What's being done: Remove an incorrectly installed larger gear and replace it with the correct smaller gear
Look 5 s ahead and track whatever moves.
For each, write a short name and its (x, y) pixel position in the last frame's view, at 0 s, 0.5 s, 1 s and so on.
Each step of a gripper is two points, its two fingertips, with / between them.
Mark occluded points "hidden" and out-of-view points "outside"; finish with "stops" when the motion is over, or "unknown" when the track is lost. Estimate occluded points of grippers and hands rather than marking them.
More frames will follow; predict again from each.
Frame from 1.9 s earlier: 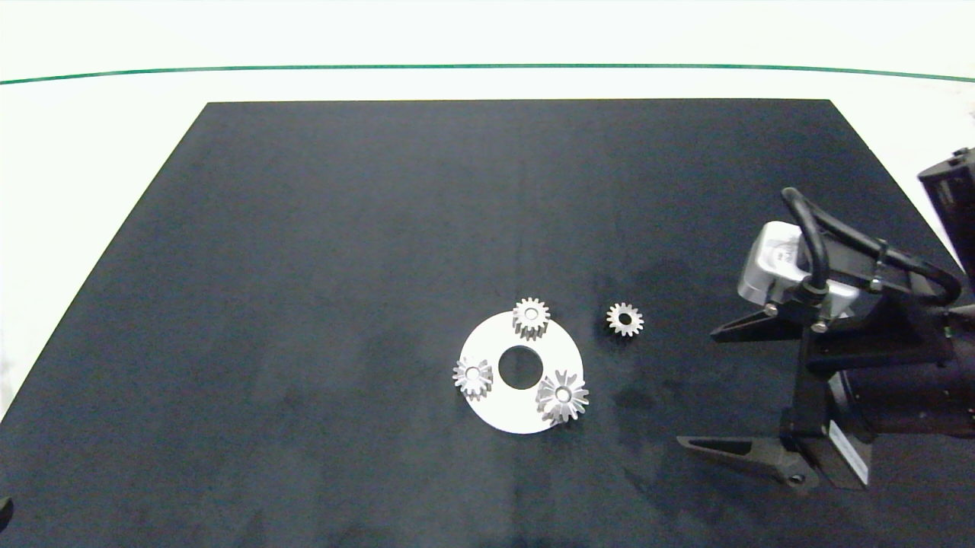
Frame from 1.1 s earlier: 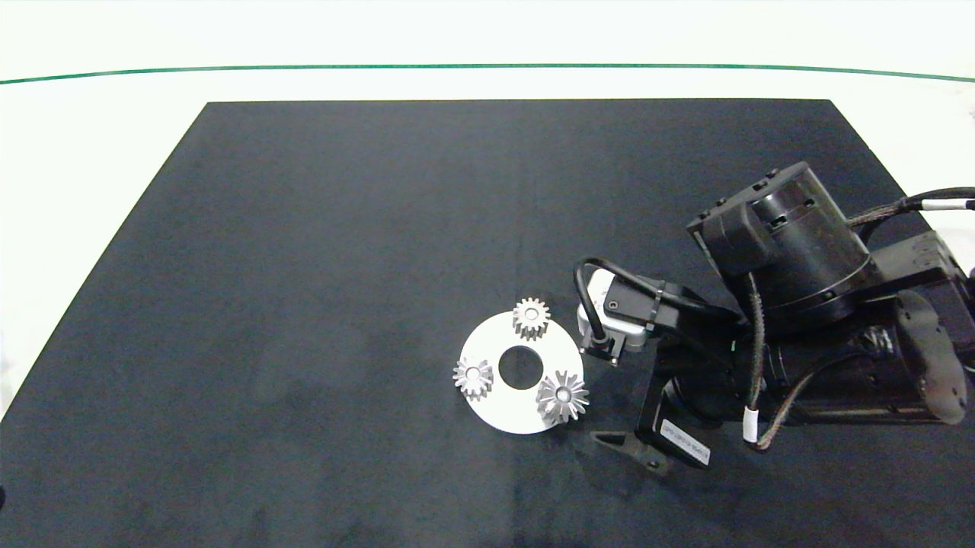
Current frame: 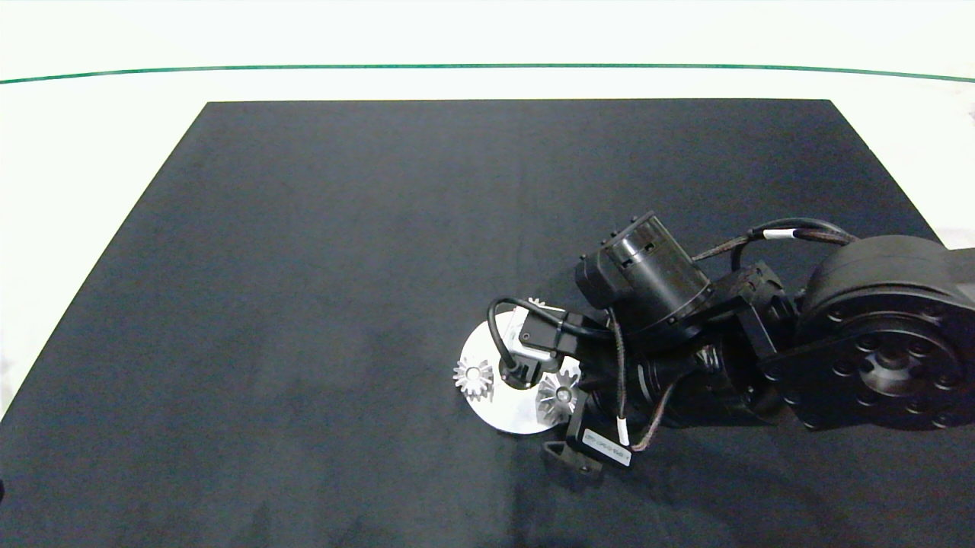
large silver gear: (562, 397) (562, 397) (562, 397) (562, 397) (562, 397) (561, 400) (563, 383) (600, 335) (693, 298) (752, 282) (748, 299)
robot's right gripper: (547, 438)/(577, 347) (542, 430)/(568, 352) (542, 423)/(564, 359) (541, 415)/(558, 366) (543, 408)/(555, 373) (543, 407)/(552, 379) (544, 399)/(554, 370) (572, 342)/(586, 315) (686, 274)/(705, 256) (733, 289)/(752, 275) (708, 314)/(764, 275)

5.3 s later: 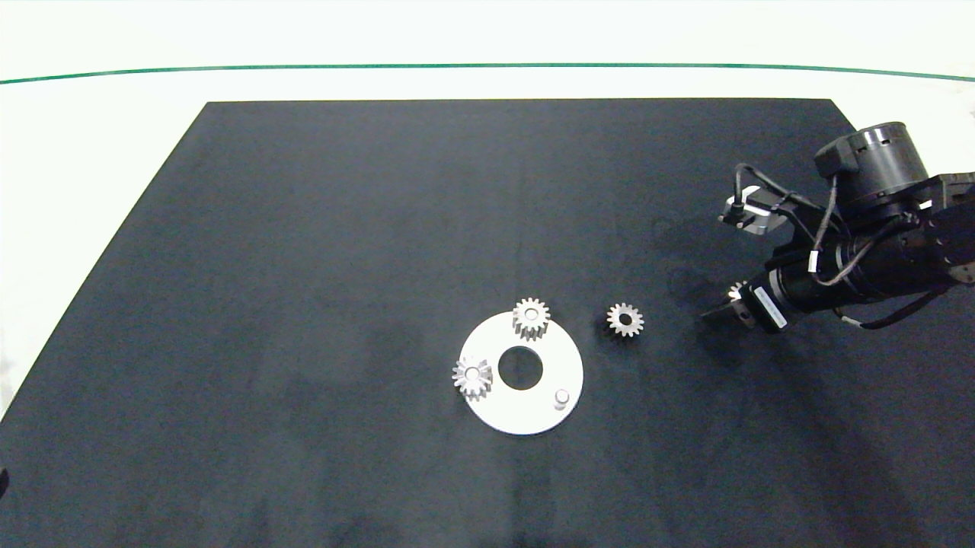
small silver gear: (625, 321) (625, 321) (625, 321) (625, 321) (625, 321) (625, 321) (625, 320) (627, 319) (628, 320) (607, 334) (587, 349)
robot's right gripper: (702, 314)/(756, 275) (666, 330)/(711, 274) (612, 331)/(657, 271) (592, 334)/(636, 278) (596, 333)/(632, 286) (603, 330)/(633, 293) (606, 326)/(629, 298) (610, 322)/(626, 302) (614, 325)/(626, 311) (608, 318)/(621, 303) (580, 346)/(593, 327)

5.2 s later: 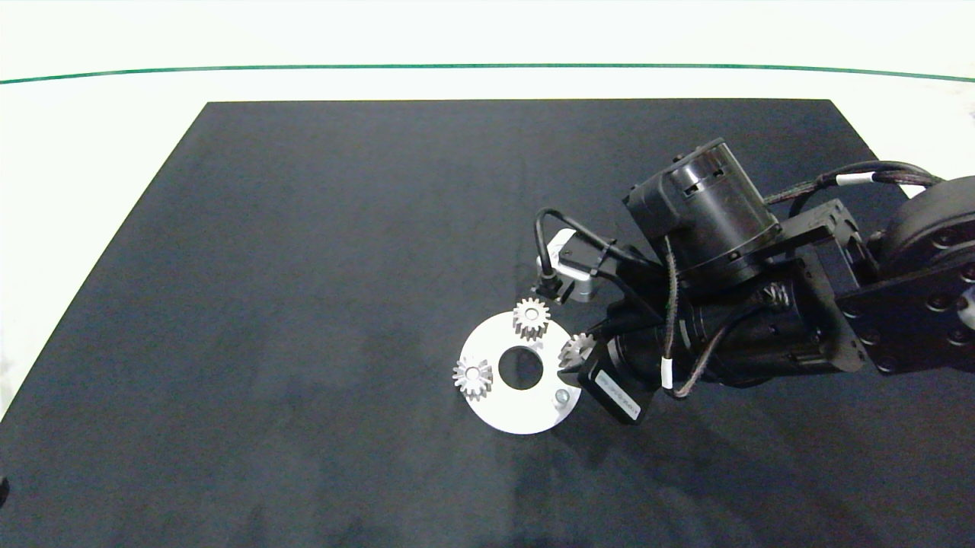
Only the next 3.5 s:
small silver gear: (579, 355) (576, 371) (572, 386) (564, 391) stops
robot's right gripper: (568, 358)/(580, 339) (564, 388)/(575, 367) (559, 391)/(571, 370) (549, 392)/(561, 371) (548, 395)/(559, 375) (531, 428)/(577, 348) (541, 419)/(588, 338) (618, 373)/(685, 294)

